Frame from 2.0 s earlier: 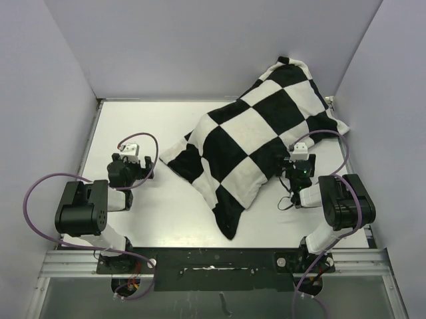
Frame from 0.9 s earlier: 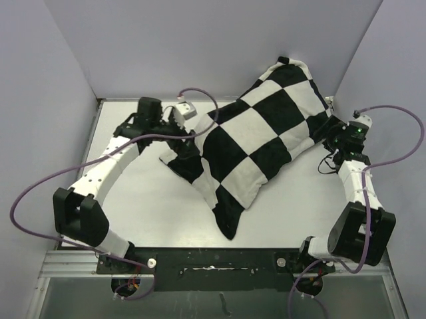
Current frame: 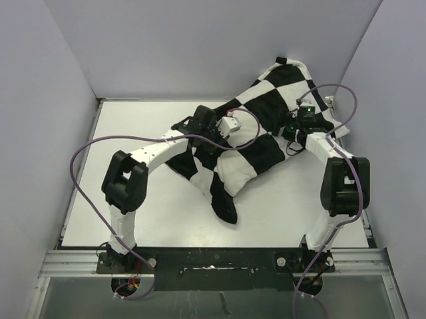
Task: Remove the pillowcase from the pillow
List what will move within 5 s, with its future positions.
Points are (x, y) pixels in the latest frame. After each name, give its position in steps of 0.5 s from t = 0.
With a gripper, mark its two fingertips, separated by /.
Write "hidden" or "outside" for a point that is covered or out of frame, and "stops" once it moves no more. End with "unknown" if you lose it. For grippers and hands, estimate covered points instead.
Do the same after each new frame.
black and white checkered pillowcase: (252, 130) (213, 126) (210, 129) (208, 128) (208, 126) (208, 126) (208, 126) (206, 127) (195, 138) (202, 155) (197, 160)
robot's left gripper: (219, 147)/(220, 149) (160, 126)/(164, 128) (154, 130)/(169, 145) (147, 162)/(161, 177) (123, 146)/(139, 155) (115, 152)/(133, 161) (123, 154)/(138, 161) (125, 156)/(126, 156) (99, 148)/(101, 148) (74, 97)/(76, 98) (84, 88)/(86, 89)
robot's right gripper: (272, 132)/(290, 137) (221, 145)/(239, 142) (275, 127)/(297, 133) (265, 155)/(285, 159) (264, 166)/(284, 169) (259, 167)/(280, 170) (258, 165)/(273, 166) (261, 170)/(262, 170) (270, 165)/(272, 165) (294, 130)/(297, 130) (298, 138)/(300, 139)

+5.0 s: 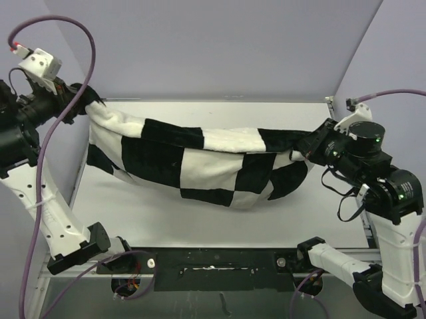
black and white checkered pillowcase: (197, 160) (205, 173) (211, 180) (216, 166) (217, 161) (218, 164) (216, 168) (214, 169) (205, 171) (195, 140) (188, 141)
robot's left gripper: (88, 92)/(90, 93) (100, 120)/(102, 121) (127, 115)/(129, 116) (124, 75)/(147, 86) (189, 102)/(202, 120) (183, 135)/(190, 143) (182, 143)/(186, 147) (181, 144)/(184, 148) (178, 146)/(181, 149) (156, 91)/(165, 99) (174, 70)/(186, 87)
robot's right gripper: (296, 140)/(298, 140) (297, 155)/(299, 155) (284, 129)/(286, 131) (270, 98)/(289, 108) (268, 145)/(292, 153) (275, 153)/(295, 161) (281, 149)/(300, 155) (285, 155)/(304, 158) (288, 125)/(289, 125) (232, 41)/(234, 41) (186, 55)/(187, 54)

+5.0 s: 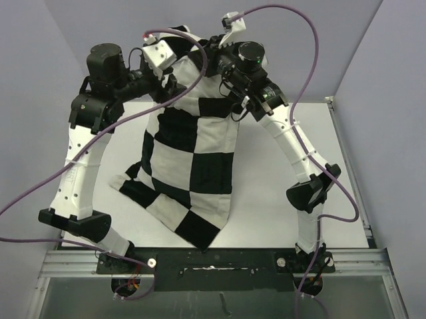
black and white checkered pillowcase: (188, 141) (186, 138) (184, 136) (183, 134) (182, 133) (172, 132) (168, 126) (174, 101) (191, 109) stops
robot's left gripper: (173, 70)/(185, 87) (144, 65)/(156, 76) (150, 59)/(162, 72) (153, 47)/(167, 61) (153, 42)/(154, 43) (144, 43)/(146, 44) (149, 48)/(151, 49) (155, 32)/(156, 33) (183, 88)/(184, 88) (187, 95)/(188, 96) (183, 100)/(184, 101)
robot's right gripper: (188, 53)/(189, 53) (186, 57)/(187, 57) (173, 62)/(174, 61) (168, 68)/(169, 67) (177, 70)/(180, 69) (211, 111)/(233, 101) (199, 174)/(214, 163) (216, 97)/(218, 96) (234, 139)/(253, 132) (208, 125)/(239, 113) (190, 126)/(216, 108)

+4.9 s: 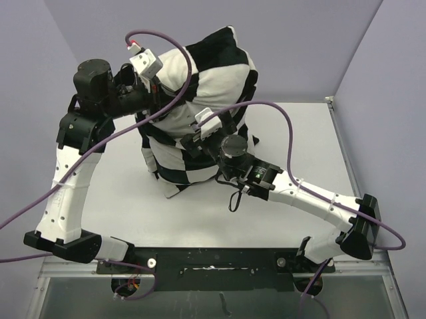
black and white checkered pillowcase: (193, 110) (189, 109) (186, 108) (184, 108) (187, 116) (193, 126) (196, 135) (196, 141) (197, 146) (197, 150) (196, 150)
robot's left gripper: (185, 99)/(186, 100) (180, 101)/(181, 102) (173, 96)/(177, 100) (159, 76)/(163, 80) (150, 57)/(157, 62) (160, 66)/(161, 67) (173, 69)/(174, 70) (177, 95)/(178, 96) (184, 107)/(185, 107) (185, 114)/(186, 115) (184, 115)/(185, 116)
robot's right gripper: (188, 132)/(214, 113) (188, 125)/(211, 103) (195, 108)/(197, 106) (190, 115)/(191, 113) (169, 128)/(171, 127) (167, 161)/(168, 160) (205, 162)/(207, 160) (220, 174)/(238, 157) (198, 164)/(220, 138) (183, 146)/(194, 112) (177, 150)/(181, 115)

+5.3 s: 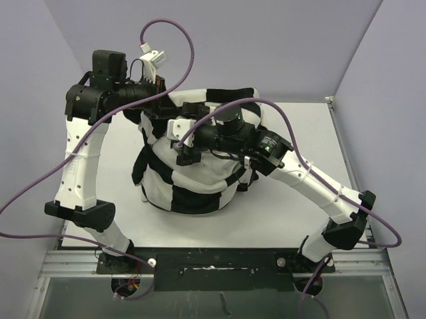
white pillow: hidden hidden hidden (186, 152) (182, 153) (182, 148) (186, 141) (187, 142) (189, 143) stops
robot's left gripper: (182, 114)/(183, 114) (180, 114)/(181, 114) (170, 98)/(171, 99) (163, 91)/(163, 92) (181, 105)/(182, 106) (106, 53)/(129, 64) (149, 93)/(159, 126) (163, 108)/(168, 135) (170, 122)/(171, 125) (168, 125)/(169, 128) (168, 126)/(168, 129)
robot's right gripper: (175, 147)/(179, 113) (178, 131)/(178, 129) (183, 150)/(183, 147) (205, 161)/(206, 158) (177, 168)/(177, 164) (184, 134)/(185, 132) (169, 137)/(170, 135) (163, 147)/(164, 144) (221, 110)/(237, 95) (244, 110)/(259, 105) (244, 108)/(250, 106)

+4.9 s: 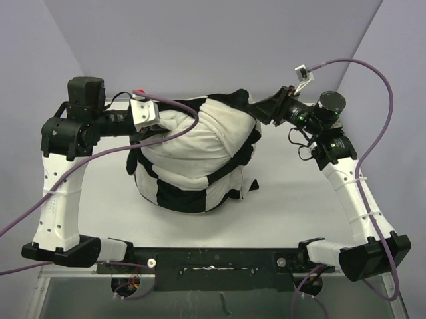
black and white checkered pillowcase: (193, 152) (193, 152) (196, 151) (197, 152) (197, 155) (192, 151) (181, 147) (179, 145) (173, 141) (170, 138) (170, 137)
white pillow: (190, 146) (190, 148) (190, 150) (193, 150) (197, 137) (195, 113) (188, 102) (184, 100) (173, 96) (168, 96) (166, 96)
robot's left gripper: (168, 126)/(168, 129) (166, 126)/(166, 129) (162, 135)/(162, 138) (161, 139)/(161, 142) (157, 134)/(157, 137) (158, 58)/(160, 61) (158, 38)/(160, 41) (153, 34)/(155, 36) (130, 28)/(133, 29) (130, 29)/(132, 30) (125, 27)/(128, 28)
robot's right gripper: (245, 107)/(251, 106) (251, 105)/(251, 105) (264, 93)/(264, 93) (272, 93)/(273, 93) (277, 118)/(278, 118) (265, 115)/(275, 116) (248, 129)/(264, 121) (231, 173)/(246, 164) (235, 165)/(252, 156) (225, 162)/(236, 150) (228, 166)/(229, 165)

